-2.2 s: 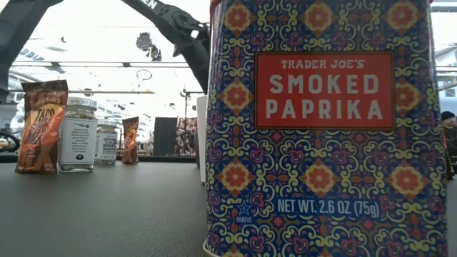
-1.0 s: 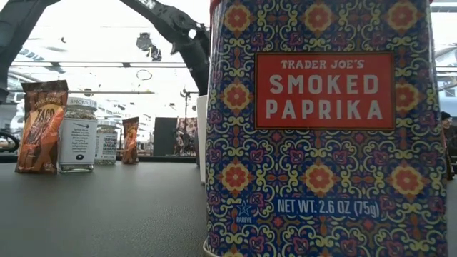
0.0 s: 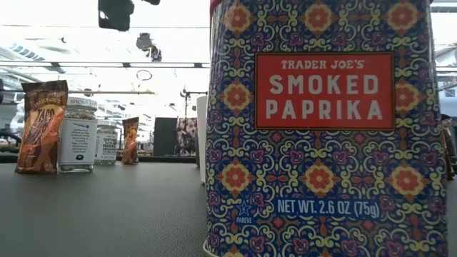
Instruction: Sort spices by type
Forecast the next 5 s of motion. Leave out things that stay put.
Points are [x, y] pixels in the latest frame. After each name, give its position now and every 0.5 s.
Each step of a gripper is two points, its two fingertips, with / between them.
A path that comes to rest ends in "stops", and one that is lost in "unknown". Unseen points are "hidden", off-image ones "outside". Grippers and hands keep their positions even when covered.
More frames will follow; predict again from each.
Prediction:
smoked paprika tin: [325, 132] [325, 132] [325, 132] [325, 132] [325, 132] [325, 132] [325, 132] [325, 132] [325, 132] [318, 117] [264, 10]
left gripper: outside outside outside outside outside outside outside [263, 63]/[307, 0] [261, 64]/[303, 0] [257, 64]/[296, 37] outside

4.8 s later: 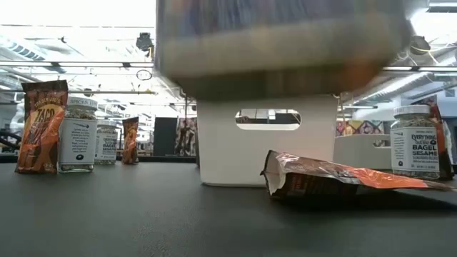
smoked paprika tin: [282, 14] [227, 2] [232, 44] [238, 75] [243, 101] hidden hidden hidden [241, 124] stops
left gripper: outside outside [218, 44]/[236, 36] [224, 68]/[243, 61] [231, 94]/[249, 89] [229, 106]/[248, 101] [228, 118]/[248, 112] [227, 129]/[247, 124] stops
right gripper: outside outside [288, 4]/[291, 8] [288, 23]/[292, 28] [288, 45]/[293, 50] [284, 61]/[289, 65] [281, 77]/[285, 80] [278, 91]/[282, 93] [277, 90]/[280, 93] stops

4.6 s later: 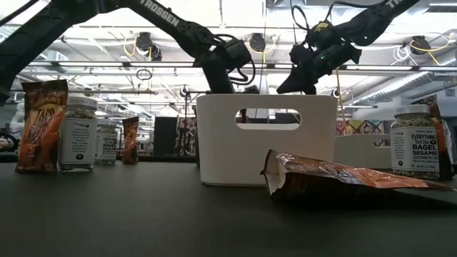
left gripper: [228, 133]/[248, 128] [230, 130]/[248, 125] [232, 126]/[247, 121] [233, 124]/[246, 118] [230, 125]/[244, 120] [227, 131]/[241, 126] [227, 126]/[240, 121] [225, 90]/[236, 91] outside outside [246, 4]/[276, 9]
right gripper: [276, 90]/[280, 93] [277, 86]/[280, 89] [277, 82]/[280, 85] [276, 79]/[280, 82] [273, 78]/[277, 81] [273, 79]/[277, 83] [273, 78]/[276, 82] [272, 67]/[276, 70] outside outside outside

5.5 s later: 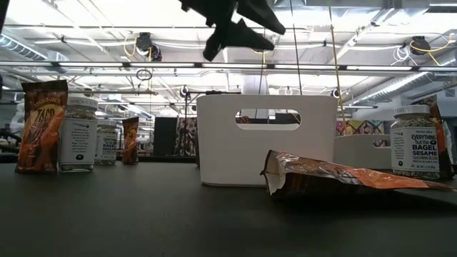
smoked paprika tin: hidden hidden hidden hidden hidden hidden hidden [448, 16] [313, 63] hidden hidden
left gripper: [274, 49]/[285, 33] [277, 57]/[288, 32] [273, 63]/[283, 39] [263, 74]/[271, 55] [262, 75]/[271, 57] [261, 77]/[270, 59] [257, 75]/[266, 56] [248, 69]/[255, 49] [231, 53]/[239, 38] [224, 64]/[233, 51] [222, 68]/[228, 58]
right gripper: outside outside outside outside outside outside outside outside [322, 57]/[329, 59] [290, 138]/[298, 139] [286, 130]/[297, 133]

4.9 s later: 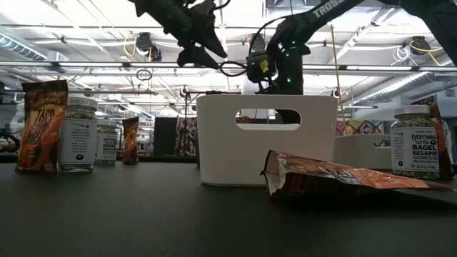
left gripper: [219, 68]/[226, 57] [232, 70]/[236, 61] [281, 92]/[285, 89] [290, 116]/[297, 114] [288, 129]/[301, 126] [287, 130]/[301, 126] [292, 129]/[301, 125] [292, 128]/[301, 124] [290, 127]/[300, 124] [281, 136]/[292, 133] [275, 142]/[286, 139]
right gripper: [283, 141]/[295, 143] [297, 83]/[306, 91] [319, 49]/[331, 64] [326, 57]/[338, 71] stops

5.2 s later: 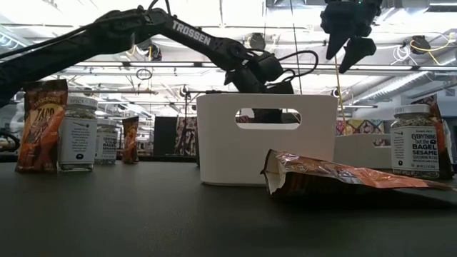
smoked paprika tin: hidden hidden hidden hidden [207, 59] [215, 67] [229, 79] [237, 116] [235, 120] [235, 121] hidden
left gripper: [274, 143]/[286, 140] [275, 139]/[286, 136] [276, 136]/[287, 133] [241, 102]/[254, 99] [207, 68]/[220, 64] [202, 64]/[216, 58] [216, 81]/[232, 71] [223, 116]/[241, 108] [222, 119]/[241, 112] [223, 120]/[241, 113] [224, 131]/[243, 126]
right gripper: [327, 60]/[340, 74] [327, 60]/[338, 73] [326, 60]/[337, 73] [319, 57]/[330, 70] [313, 53]/[322, 67] [306, 52]/[316, 65] [298, 52]/[310, 64] [300, 55]/[310, 66] [303, 57]/[311, 68] [304, 58]/[312, 69] [307, 59]/[315, 70]

